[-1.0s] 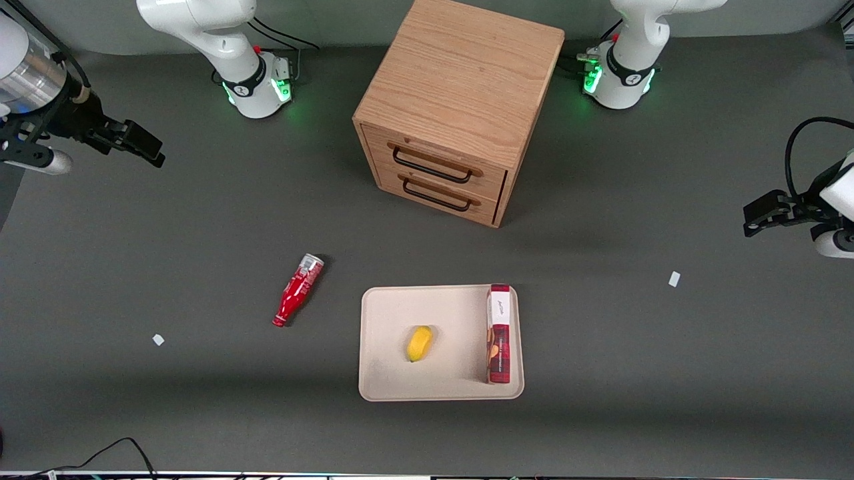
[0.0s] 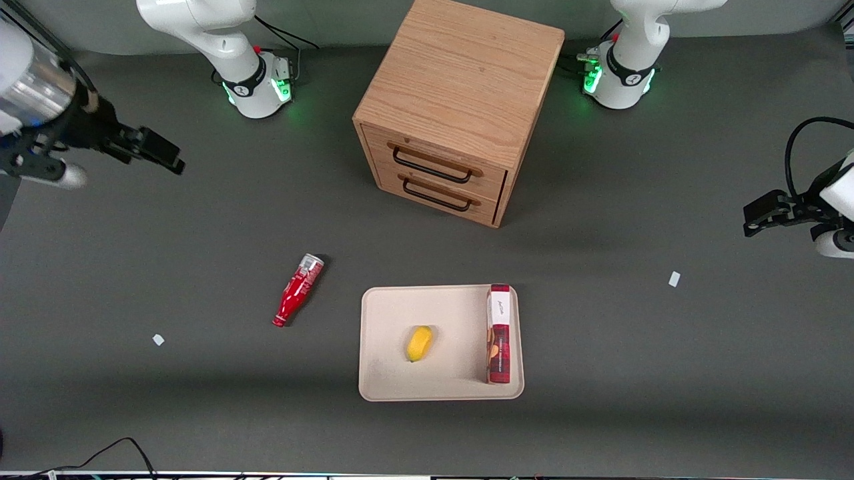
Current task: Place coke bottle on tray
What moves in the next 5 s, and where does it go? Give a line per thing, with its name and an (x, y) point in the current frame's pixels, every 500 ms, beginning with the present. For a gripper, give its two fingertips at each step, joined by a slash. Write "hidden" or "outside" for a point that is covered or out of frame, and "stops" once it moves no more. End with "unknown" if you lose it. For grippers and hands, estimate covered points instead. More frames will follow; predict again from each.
red coke bottle: (298, 289) (298, 289) (298, 289) (300, 290) (298, 294) (301, 300) (333, 314) (365, 327) (383, 332) (386, 335) (392, 335)
gripper: (134, 159)/(181, 169) (247, 232)/(285, 250) (284, 265)/(313, 285) (297, 277)/(323, 295) (302, 282)/(318, 292) (284, 284)/(303, 293) (299, 294)/(322, 303) (360, 328)/(380, 330) (378, 322)/(398, 323) (373, 325)/(400, 327) (368, 327)/(402, 329)

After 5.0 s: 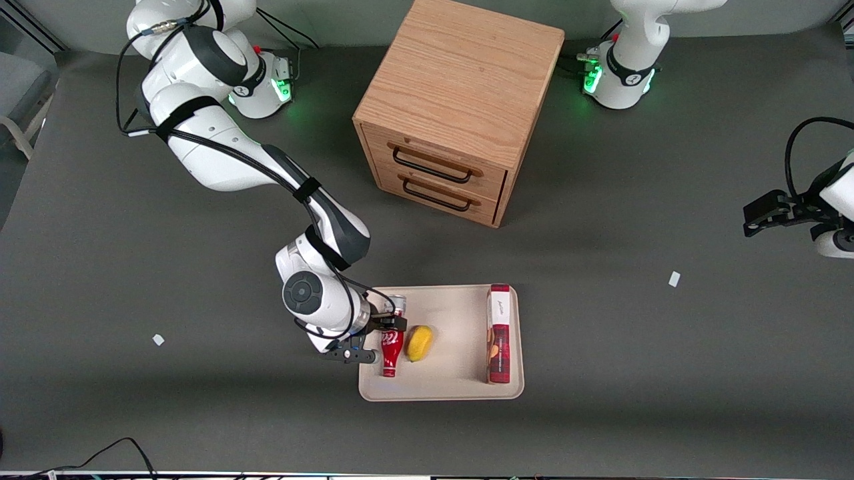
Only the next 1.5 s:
gripper: (368, 327)/(402, 329) (346, 330)/(384, 332) (231, 265)/(280, 273) (94, 155)/(144, 171)

